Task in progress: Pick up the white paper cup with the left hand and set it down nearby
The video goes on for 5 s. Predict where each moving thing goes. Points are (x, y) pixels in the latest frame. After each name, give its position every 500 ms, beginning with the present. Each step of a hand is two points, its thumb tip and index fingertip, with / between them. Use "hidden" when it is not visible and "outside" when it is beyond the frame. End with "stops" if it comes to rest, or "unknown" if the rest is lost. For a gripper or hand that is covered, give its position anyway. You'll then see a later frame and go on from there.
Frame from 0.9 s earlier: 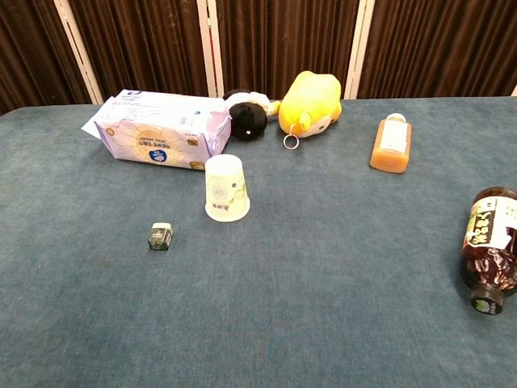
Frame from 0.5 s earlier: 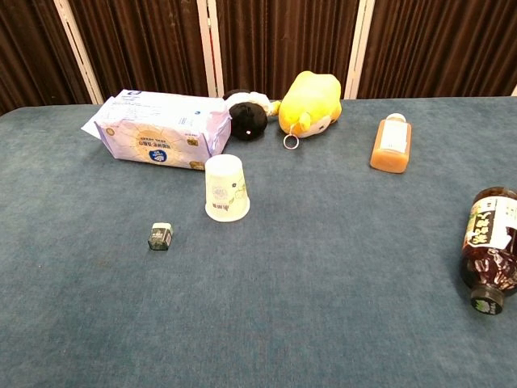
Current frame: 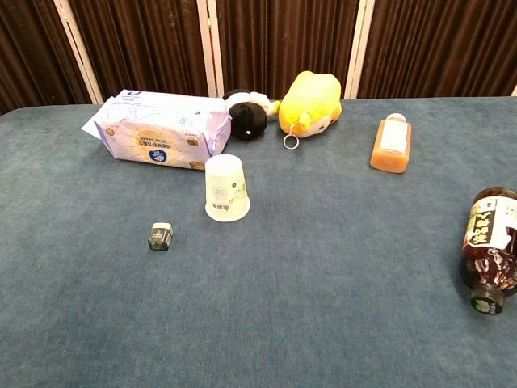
white paper cup: (226, 188) (226, 188) (226, 188) (226, 188) (226, 188) (227, 188) (227, 183) (211, 180) (152, 197) (149, 216) (156, 223)
left robot hand: outside outside outside (130, 172)/(166, 95) (187, 188)/(215, 131) (213, 189)/(228, 154) (217, 179)/(227, 150) (195, 175)/(211, 144) (132, 193)/(151, 158) (127, 217)/(152, 176) (120, 242)/(165, 167)

